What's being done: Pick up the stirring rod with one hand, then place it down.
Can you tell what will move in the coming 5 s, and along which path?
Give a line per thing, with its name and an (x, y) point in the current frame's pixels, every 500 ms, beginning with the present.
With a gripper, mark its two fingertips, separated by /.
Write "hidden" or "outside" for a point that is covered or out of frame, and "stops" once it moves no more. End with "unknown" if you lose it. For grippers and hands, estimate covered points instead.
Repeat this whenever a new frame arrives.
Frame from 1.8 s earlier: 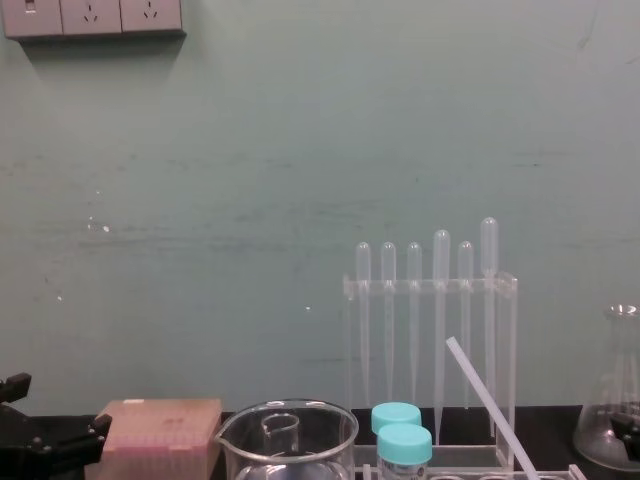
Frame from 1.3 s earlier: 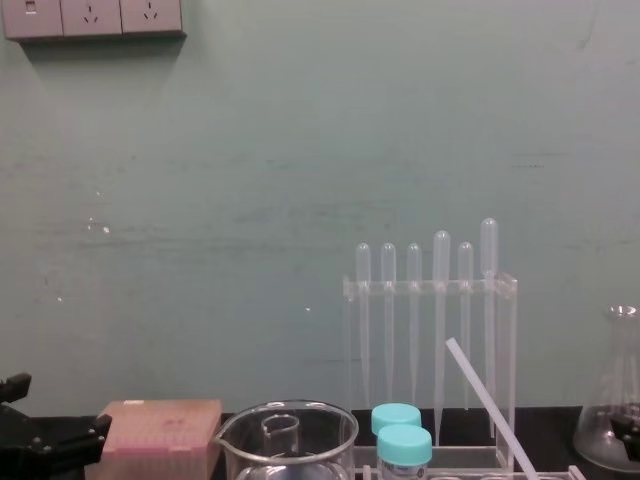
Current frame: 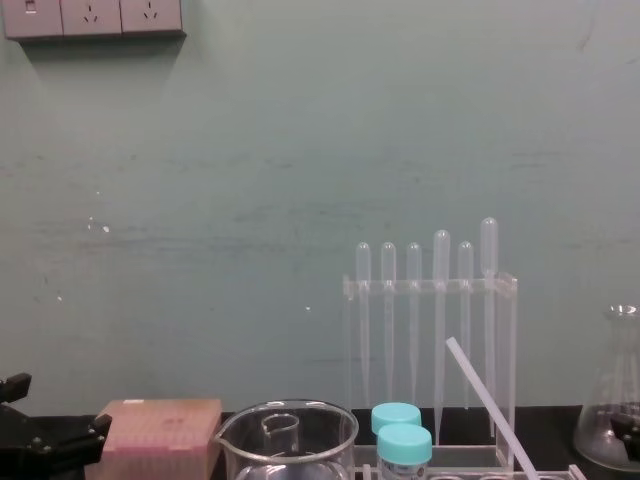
white plastic stirring rod: (519, 451) (519, 451) (519, 451) (519, 451) (519, 451) (519, 451) (519, 446) (520, 433) (522, 416) (530, 382) (539, 348)
right black gripper: (630, 447)/(614, 424) (560, 407)/(577, 374) (491, 368)/(540, 325) (457, 391)/(505, 355) (438, 420)/(476, 395) (445, 414)/(472, 398) (451, 404)/(469, 393) (457, 385)/(469, 377) (464, 362)/(473, 356) (481, 322)/(490, 314) (497, 282)/(508, 273)

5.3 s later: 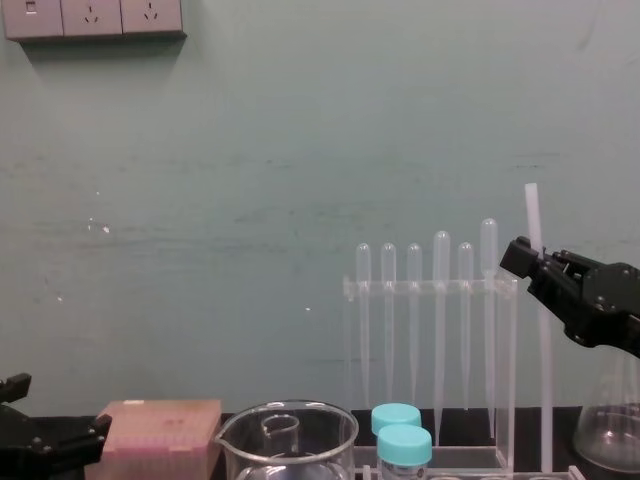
white plastic stirring rod: (544, 328) (543, 324) (543, 322) (543, 322) (543, 322) (543, 322) (543, 322) (543, 322) (543, 322) (543, 322) (538, 315)
right black gripper: (507, 258)/(519, 248) (505, 254)/(518, 244) (505, 251)/(518, 241) (505, 251)/(518, 241) (505, 251)/(518, 241) (505, 251)/(518, 241) (505, 251)/(518, 241) (505, 251)/(518, 241) (505, 251)/(518, 241) (505, 251)/(518, 241) (500, 245)/(513, 234)

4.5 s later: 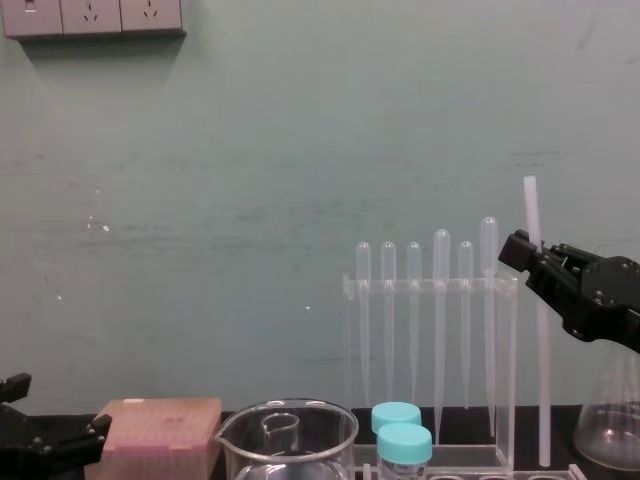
white plastic stirring rod: (543, 322) (538, 315) (548, 335) (558, 355) (551, 392) (543, 429) (532, 443) (520, 451) stops
right black gripper: (505, 251)/(518, 241) (500, 245)/(513, 234) (505, 270)/(518, 259) (511, 295)/(524, 283) (504, 332)/(515, 321) (496, 370)/(507, 359) (491, 378)/(504, 365) (486, 380)/(503, 363) outside outside outside

